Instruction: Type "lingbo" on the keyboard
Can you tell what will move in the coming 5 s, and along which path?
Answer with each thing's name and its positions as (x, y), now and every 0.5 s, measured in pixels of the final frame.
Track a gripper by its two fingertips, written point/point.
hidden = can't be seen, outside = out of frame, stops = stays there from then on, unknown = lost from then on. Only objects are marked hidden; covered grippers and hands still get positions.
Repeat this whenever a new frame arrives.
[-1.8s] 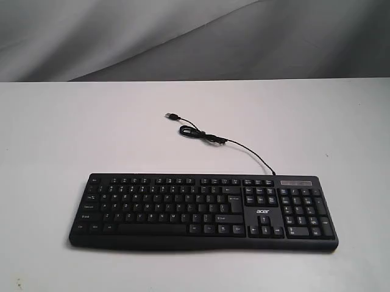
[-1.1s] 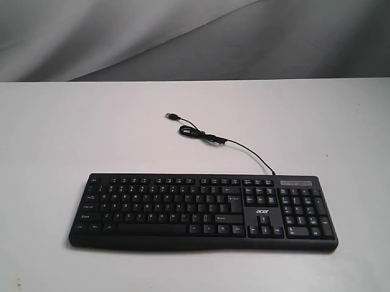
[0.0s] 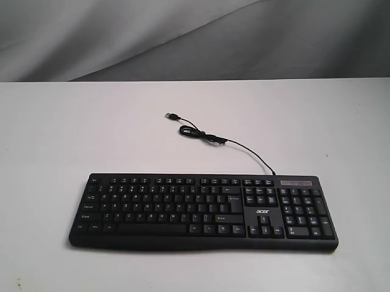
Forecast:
robot's right gripper: outside outside outside outside (259, 76)/(259, 76) (169, 191)/(169, 191) (183, 200)/(183, 200) (185, 203)/(185, 203) stops

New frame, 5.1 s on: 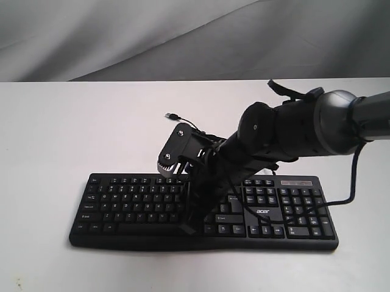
robot's right gripper: (184, 200)/(184, 200) (174, 191)/(174, 191) (175, 196)/(175, 196) (175, 199)/(175, 199) (163, 196)/(163, 196) (154, 211)/(154, 211) (156, 215)/(156, 215) (156, 215)/(156, 215) (157, 218)/(157, 218) (141, 197)/(141, 197) (143, 205)/(143, 205)

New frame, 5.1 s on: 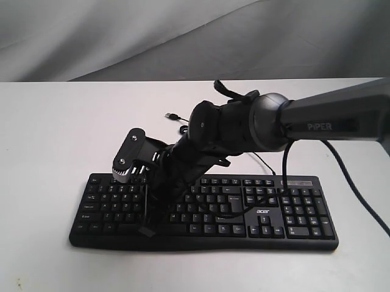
robot's right gripper: (143, 205)/(143, 205) (144, 201)/(144, 201) (144, 205)/(144, 205) (144, 212)/(144, 212) (147, 214)/(147, 214) (146, 209)/(146, 209) (185, 191)/(185, 191) (183, 193)/(183, 193) (183, 193)/(183, 193) (182, 185)/(182, 185) (178, 125)/(178, 125)

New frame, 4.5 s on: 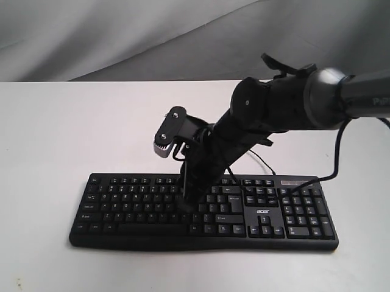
robot's right gripper: (182, 185)/(182, 185) (178, 125)/(178, 125) (195, 28)/(195, 28) outside outside outside outside outside stops

